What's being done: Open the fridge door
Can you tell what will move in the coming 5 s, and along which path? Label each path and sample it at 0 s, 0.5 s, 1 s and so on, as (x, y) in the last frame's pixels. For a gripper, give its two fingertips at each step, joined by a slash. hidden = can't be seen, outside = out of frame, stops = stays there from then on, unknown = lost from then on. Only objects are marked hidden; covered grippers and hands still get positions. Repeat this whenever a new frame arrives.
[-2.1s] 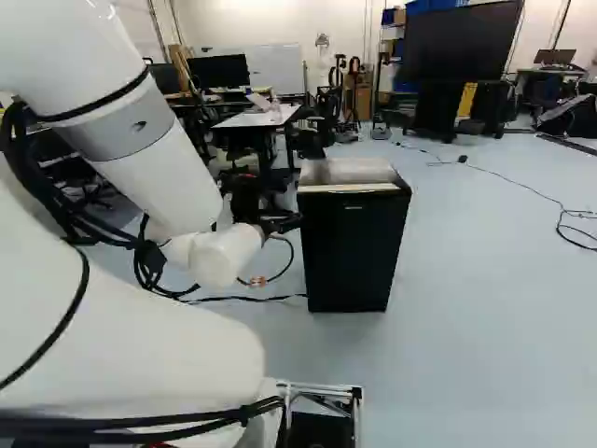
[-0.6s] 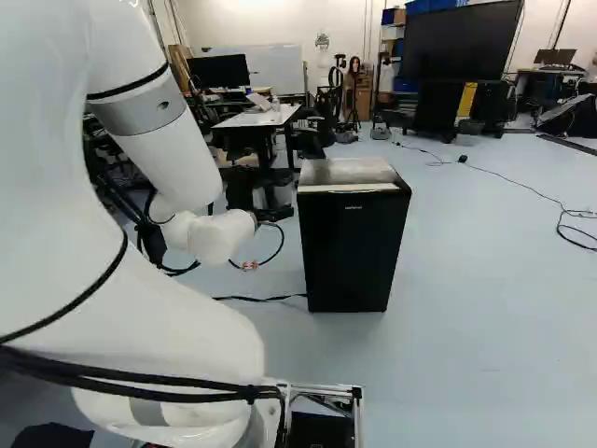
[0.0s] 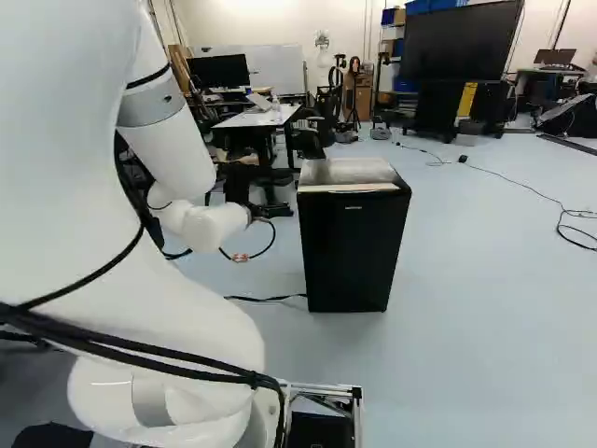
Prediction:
black gripper with orange fingertips: (291, 210)/(246, 194) (292, 212)/(250, 196) (292, 213)/(256, 198) (294, 214)/(262, 199) (299, 215)/(271, 198) (305, 215)/(281, 197) (307, 215)/(284, 195) (308, 213)/(285, 194) (310, 212)/(288, 192) (313, 212)/(293, 192) (321, 224)/(303, 201)

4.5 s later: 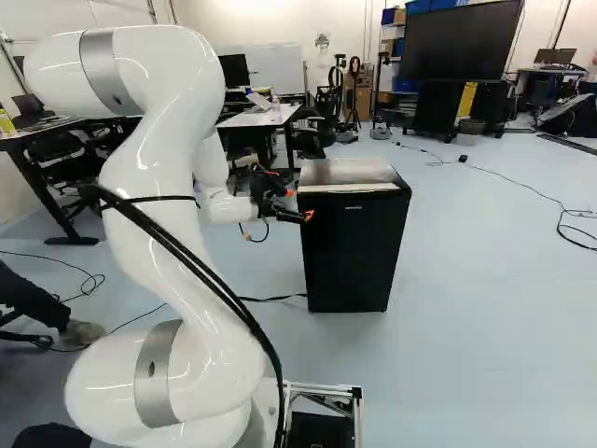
black mini fridge door: (352, 250) (353, 256) (355, 263) (365, 271) (380, 282) (392, 289) (398, 290) (405, 291) stops
black gripper with orange fingertips: (313, 212)/(293, 192) (321, 224)/(303, 201) (329, 236)/(313, 210) (334, 254)/(323, 223) (338, 276)/(333, 240) (344, 288)/(343, 247) (352, 283)/(352, 243) (360, 279)/(361, 239) (365, 277)/(366, 237) (366, 275)/(369, 236) (380, 273)/(387, 234)

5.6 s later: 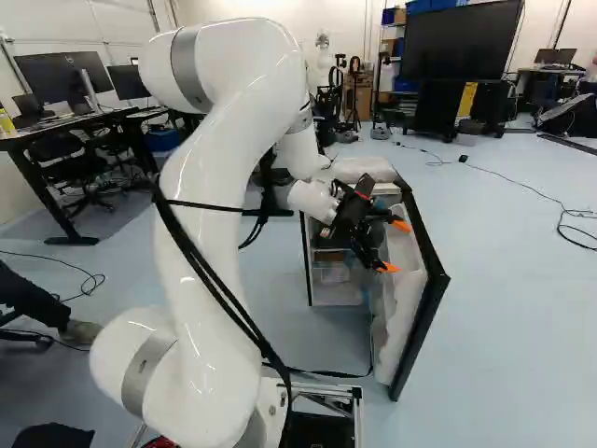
black mini fridge door: (408, 291) (420, 292) (437, 291) stops
black gripper with orange fingertips: (399, 270)/(409, 231) (414, 268)/(429, 230) (425, 266)/(441, 229) (420, 263)/(431, 225) (409, 253)/(408, 217) (399, 243)/(386, 209) (386, 237)/(366, 207) (375, 235)/(350, 207) (372, 232)/(346, 205) (364, 226)/(330, 202) (350, 220)/(312, 200)

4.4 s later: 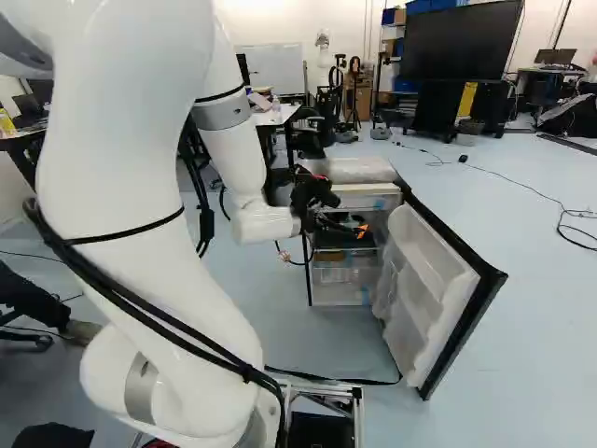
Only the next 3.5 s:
black gripper with orange fingertips: (367, 227)/(334, 203) (353, 221)/(316, 200) (340, 216)/(298, 198) (327, 217)/(283, 199) (315, 218)/(268, 200) (305, 219)/(256, 201) stops

